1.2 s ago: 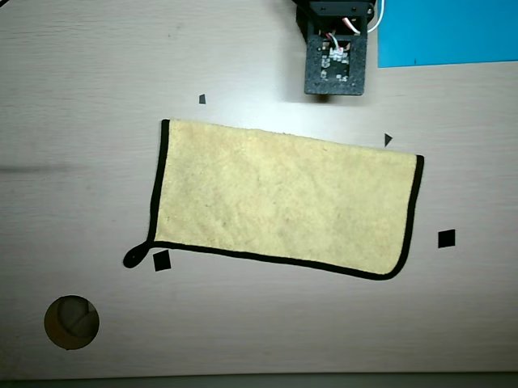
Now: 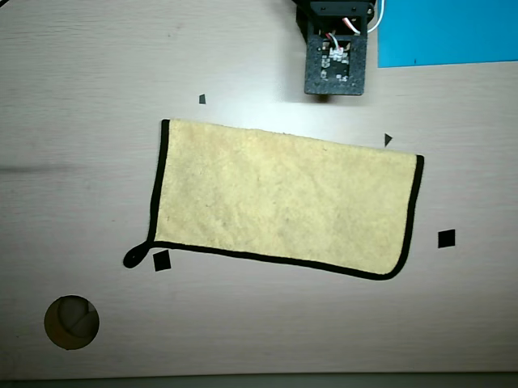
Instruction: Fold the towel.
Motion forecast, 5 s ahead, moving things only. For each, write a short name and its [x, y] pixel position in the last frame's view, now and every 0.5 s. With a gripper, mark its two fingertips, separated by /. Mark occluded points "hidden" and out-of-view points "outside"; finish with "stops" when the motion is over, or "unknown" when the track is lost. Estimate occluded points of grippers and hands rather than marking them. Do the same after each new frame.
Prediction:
yellow towel with black trim: [286, 199] [286, 199] [286, 199] [286, 199] [286, 199] [286, 199] [286, 199] [285, 200] [284, 200] [287, 202] [300, 207]
gripper: [316, 44]/[316, 44] [316, 44]/[316, 44] [316, 44]/[317, 44] [285, 42]/[291, 50] [209, 76]/[195, 108] [211, 100]/[192, 132] [205, 123]/[189, 153] [195, 146]/[189, 162] [196, 147]/[196, 147] [193, 163]/[193, 163] [235, 196]/[235, 196]

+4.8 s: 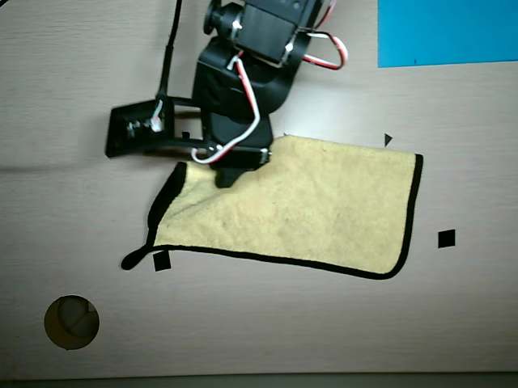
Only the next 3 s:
yellow towel with black trim: [291, 205] [314, 210] [335, 219] [349, 217] [352, 211] stops
gripper: [214, 183]/[214, 183] [265, 205]/[265, 206] [352, 223]/[352, 223] [380, 211]/[380, 211] [386, 187]/[387, 187] [402, 157]/[428, 182] [389, 107]/[405, 126]

